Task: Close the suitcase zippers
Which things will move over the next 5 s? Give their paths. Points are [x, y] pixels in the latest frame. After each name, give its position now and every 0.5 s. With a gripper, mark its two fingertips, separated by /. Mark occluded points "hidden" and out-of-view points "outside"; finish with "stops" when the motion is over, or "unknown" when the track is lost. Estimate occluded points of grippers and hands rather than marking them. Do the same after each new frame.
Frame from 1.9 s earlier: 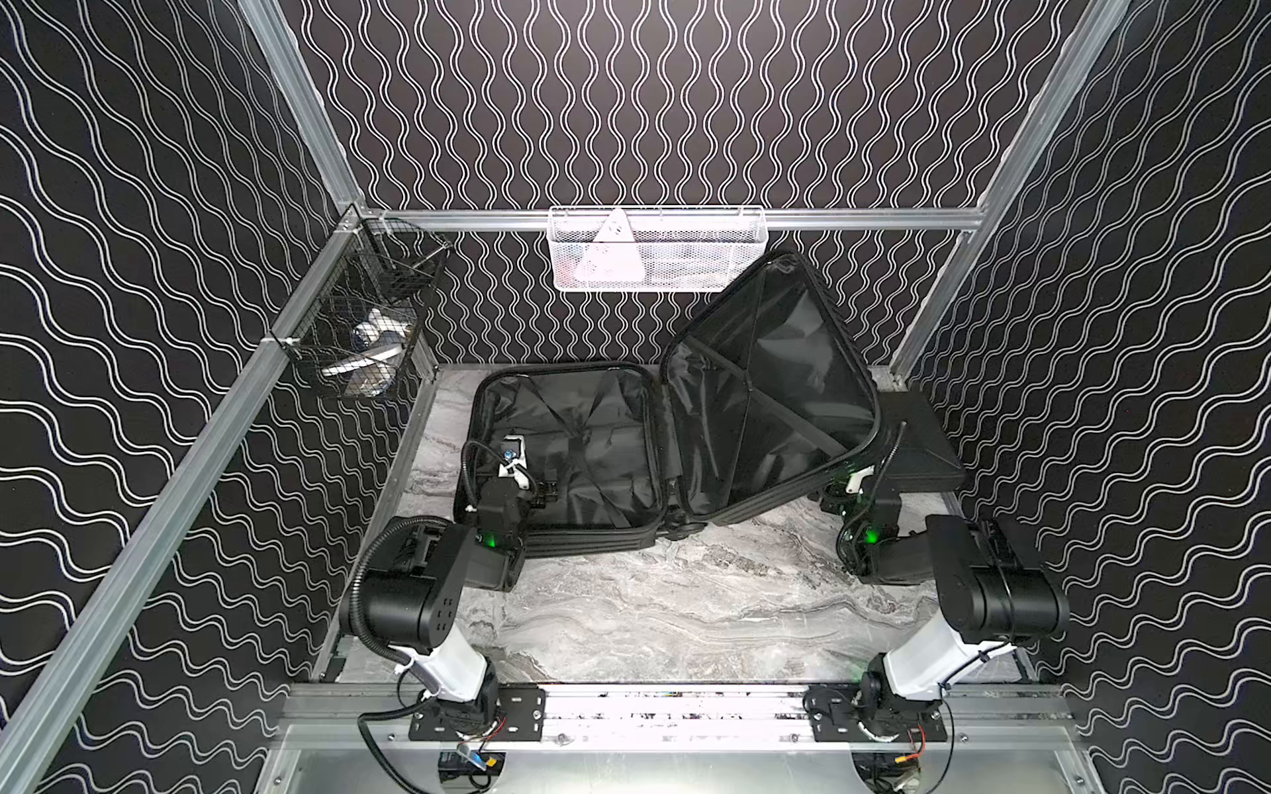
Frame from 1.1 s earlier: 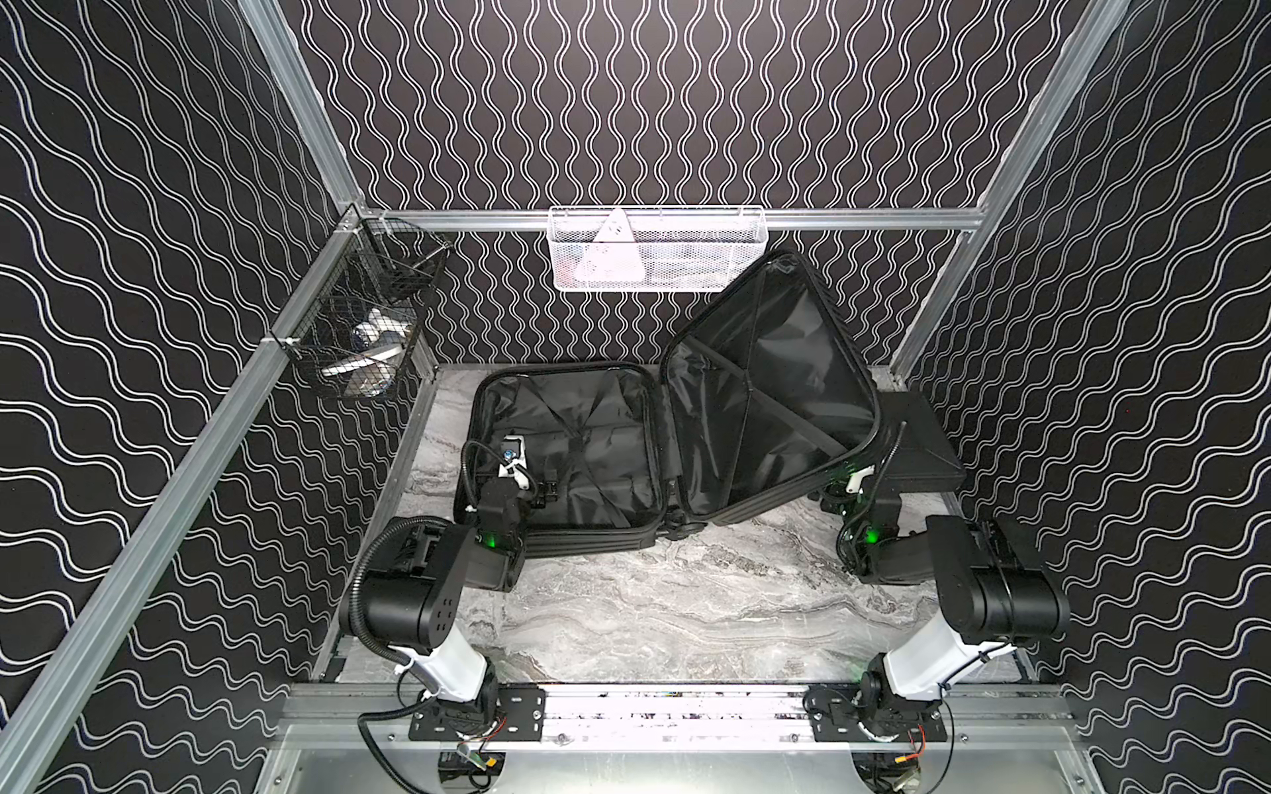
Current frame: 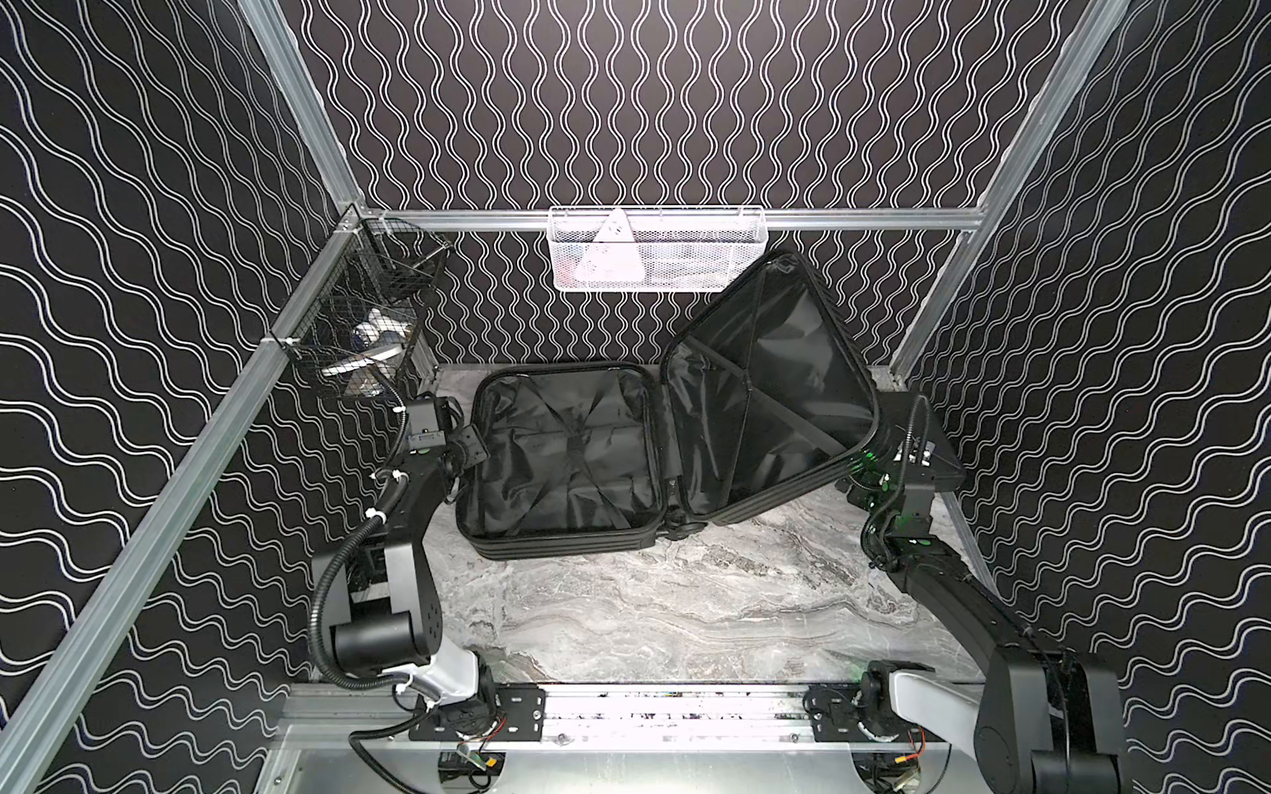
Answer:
black hard-shell suitcase: [671, 421] [673, 423] [639, 435] [631, 433] [623, 431] [611, 428] [588, 421] [574, 439] [569, 455] stops
robot's left gripper: [453, 453]/[479, 441] [467, 457]/[469, 456] [430, 407]/[433, 407] [418, 386]/[421, 386] [443, 361]/[446, 361] [511, 335]/[514, 337] [610, 358]/[614, 361] [702, 391]/[719, 404] [673, 417]/[695, 431] [662, 429]/[685, 441] [663, 443]/[677, 449]
robot's right gripper: [854, 462]/[904, 481] [890, 444]/[945, 470] [917, 425]/[976, 454] [816, 437]/[858, 446] [808, 461]/[813, 463] [782, 471]/[784, 472] [714, 483]/[716, 484] [681, 489]/[683, 490] [676, 489]/[689, 498] [737, 473]/[755, 484] [751, 474]/[770, 485]

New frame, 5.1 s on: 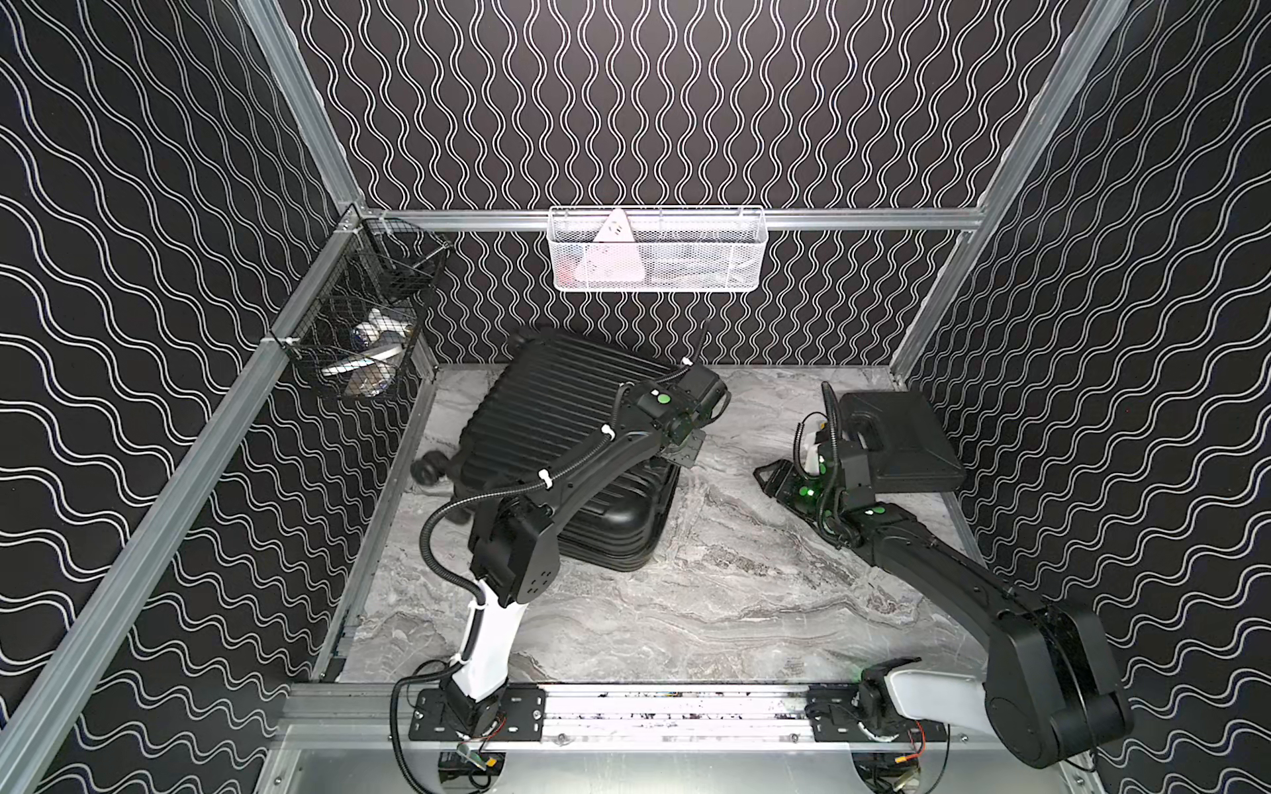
black hard-shell suitcase: [566, 449] [567, 449] [569, 450] [570, 451] [564, 445] [564, 445] [580, 447] [601, 438] [621, 435] [615, 435] [610, 435]
robot's left gripper: [666, 447]/[676, 452] [681, 513]/[688, 525] [658, 500]/[669, 535] [563, 455]/[606, 464] [482, 486]/[524, 467] [499, 508]/[535, 486] [493, 488]/[510, 478] [495, 448]/[513, 444] [511, 427]/[536, 427] [514, 439]/[528, 437] [508, 417]/[522, 416]
robot's right gripper: [756, 471]/[776, 482] [788, 474]/[808, 486] [733, 490]/[755, 494] [679, 513]/[700, 511] [656, 514]/[677, 509] [657, 510]/[679, 506] [724, 476]/[748, 477] [747, 493]/[772, 495] [744, 494]/[769, 493] [745, 495]/[769, 494] [727, 520]/[744, 512]

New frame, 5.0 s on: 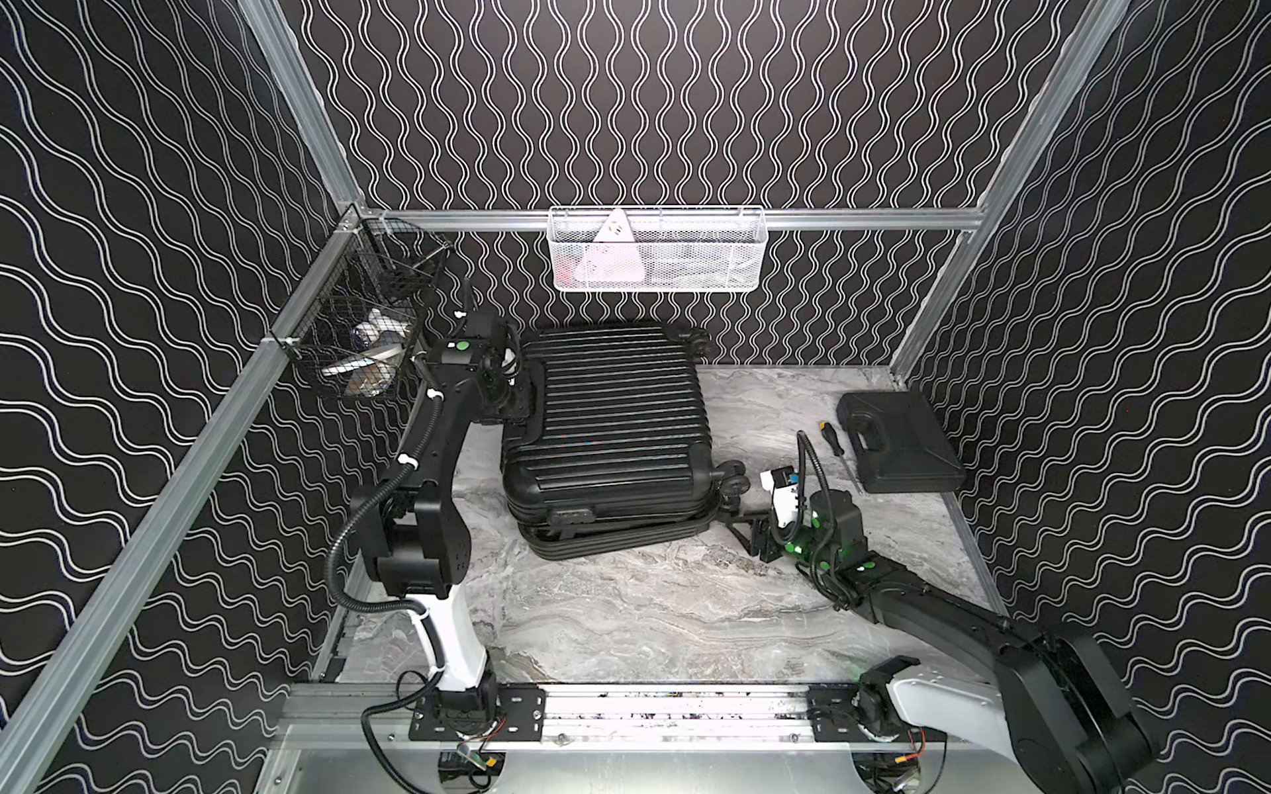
robot's left gripper: [508, 417]/[522, 416] [507, 390]/[522, 391] [511, 396]/[526, 397] [507, 386]/[522, 388] stops
robot's right gripper: [727, 520]/[744, 512] [720, 513]/[729, 507] [700, 505]/[705, 501] [690, 524]/[696, 519] [704, 510]/[711, 505] [690, 510]/[697, 502] stops

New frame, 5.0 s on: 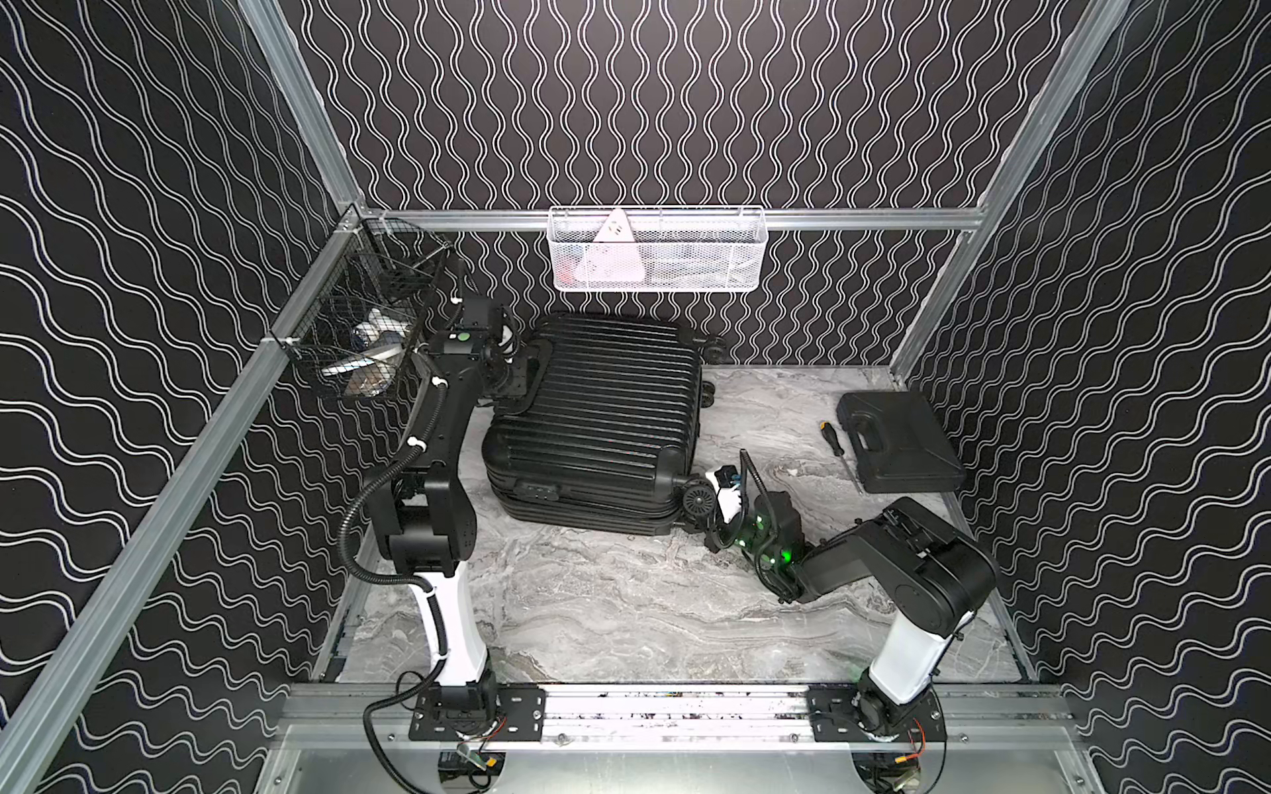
black hard-shell suitcase: [596, 421] [596, 421] [596, 421] [595, 422] [592, 425] [586, 432] [578, 441] [576, 444] [579, 443] [586, 440] [597, 438]
robot's left gripper: [504, 388]/[521, 388] [504, 389]/[521, 388] [504, 389]/[521, 388] [501, 389]/[518, 388] [500, 391]/[516, 390] [487, 409]/[502, 406] [479, 413]/[492, 406] [469, 421]/[489, 410] [475, 413]/[502, 404] [496, 410]/[514, 406] [508, 411]/[520, 410]
robot's right gripper: [687, 503]/[688, 501] [685, 500]/[688, 497] [686, 500]/[686, 500] [687, 511]/[687, 511] [679, 528]/[679, 528] [672, 537]/[672, 537] [654, 554]/[654, 554] [650, 559]/[650, 559] [650, 558]/[650, 557] [671, 545]/[672, 545] [688, 537]/[688, 537]

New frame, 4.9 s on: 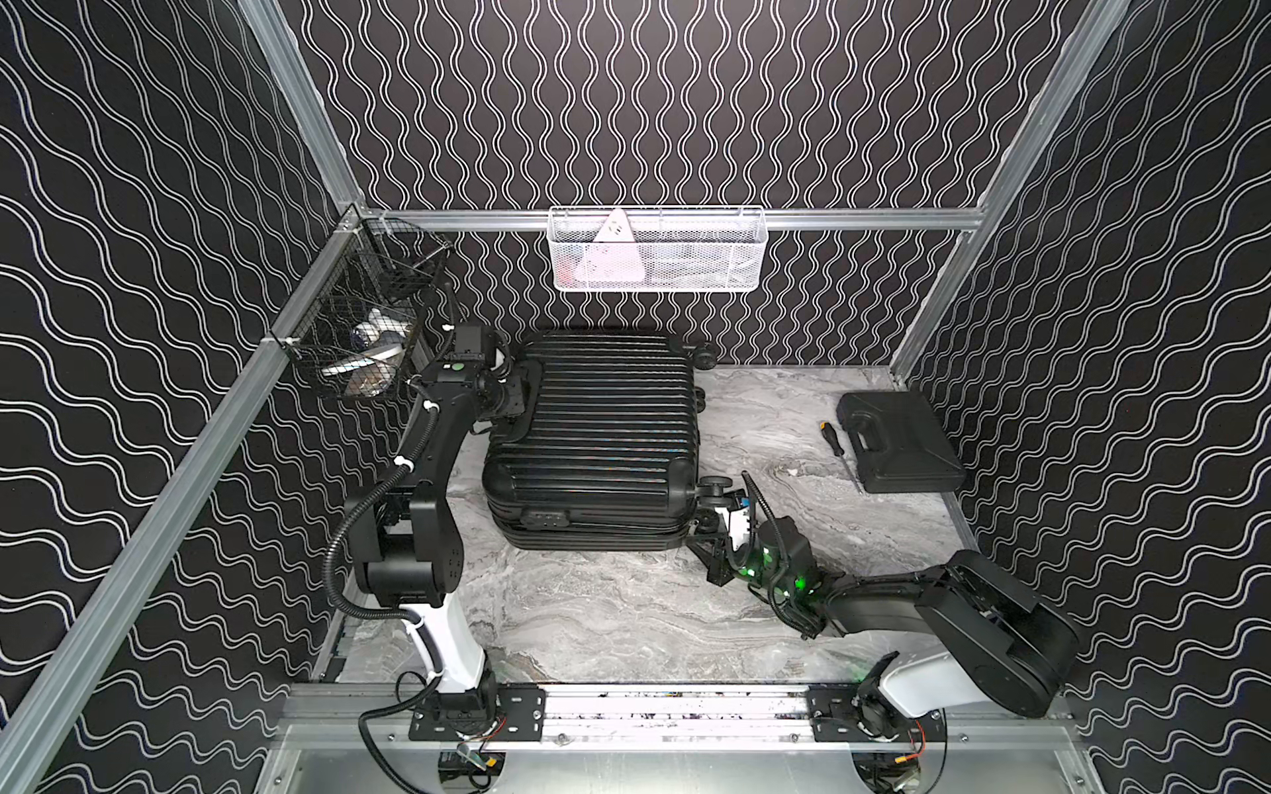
robot's left gripper: [504, 412]/[521, 409] [506, 423]/[518, 419] [502, 434]/[515, 429] [505, 449]/[517, 441] [504, 452]/[516, 443] [505, 453]/[517, 444] [505, 453]/[517, 443] [505, 453]/[516, 443] [513, 463]/[523, 451] [518, 466]/[527, 453] [512, 473]/[522, 459]
robot's right gripper: [688, 538]/[688, 537] [687, 544]/[687, 544] [673, 557]/[673, 557] [661, 556]/[661, 556] [664, 536]/[667, 533] [662, 526]/[668, 522] [668, 515]/[675, 510] [669, 516]/[669, 516] [648, 535]/[648, 535] [613, 565]/[613, 565] [596, 580]/[596, 580]

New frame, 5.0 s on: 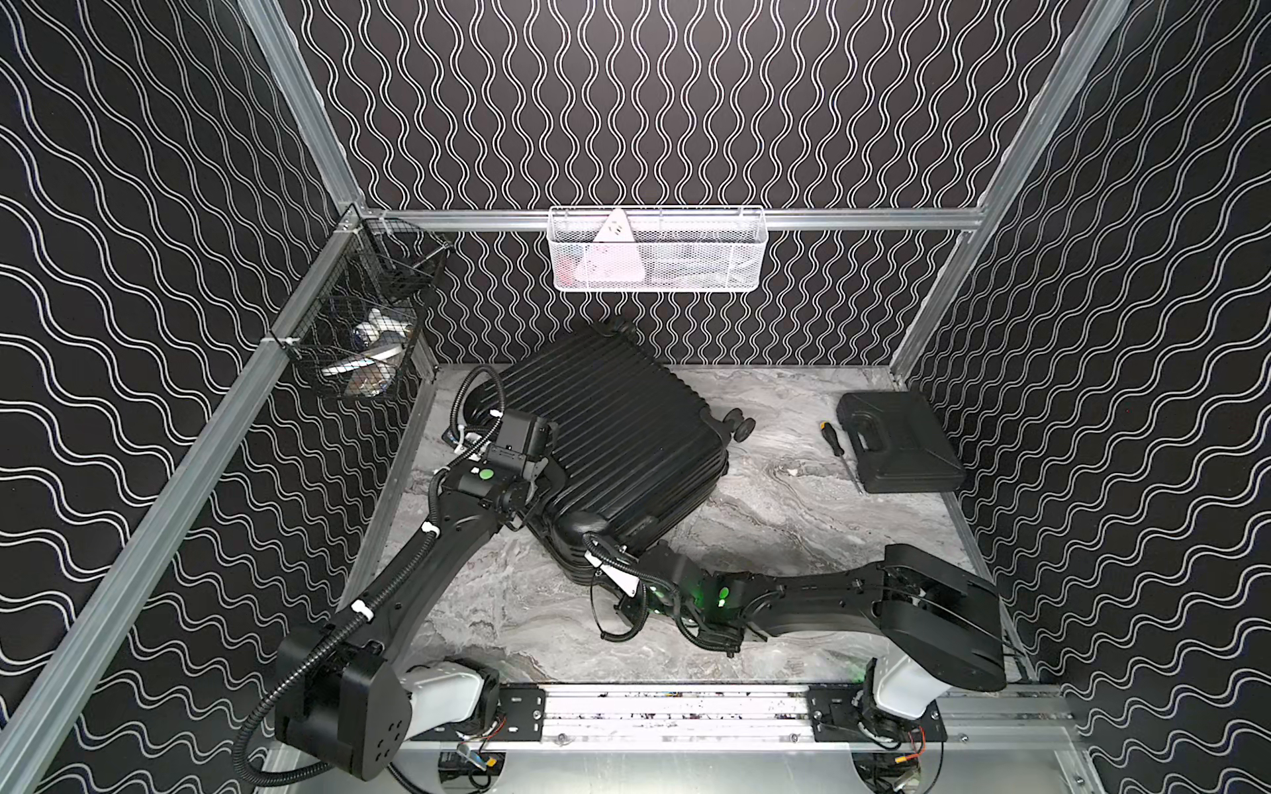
black hard-shell suitcase: [596, 449] [602, 445] [641, 426] [651, 421] [651, 421] [643, 421] [626, 434] [611, 443] stops
robot's left gripper: [512, 473]/[522, 459] [521, 473]/[537, 449] [553, 403]/[603, 400] [601, 419]/[611, 462] [603, 438]/[600, 468] [603, 451]/[599, 467] [599, 481]/[597, 496] [605, 486]/[606, 501] [614, 489]/[617, 505] [631, 494]/[637, 508] [648, 489]/[656, 501]
robot's right gripper: [596, 580]/[596, 580] [601, 577]/[601, 577] [682, 531]/[682, 531] [699, 534]/[699, 534] [697, 534]/[697, 534] [701, 532]/[701, 532] [708, 535]/[708, 535] [704, 546]/[704, 546] [694, 543]/[694, 543] [689, 539]/[689, 539] [680, 534]/[680, 534]

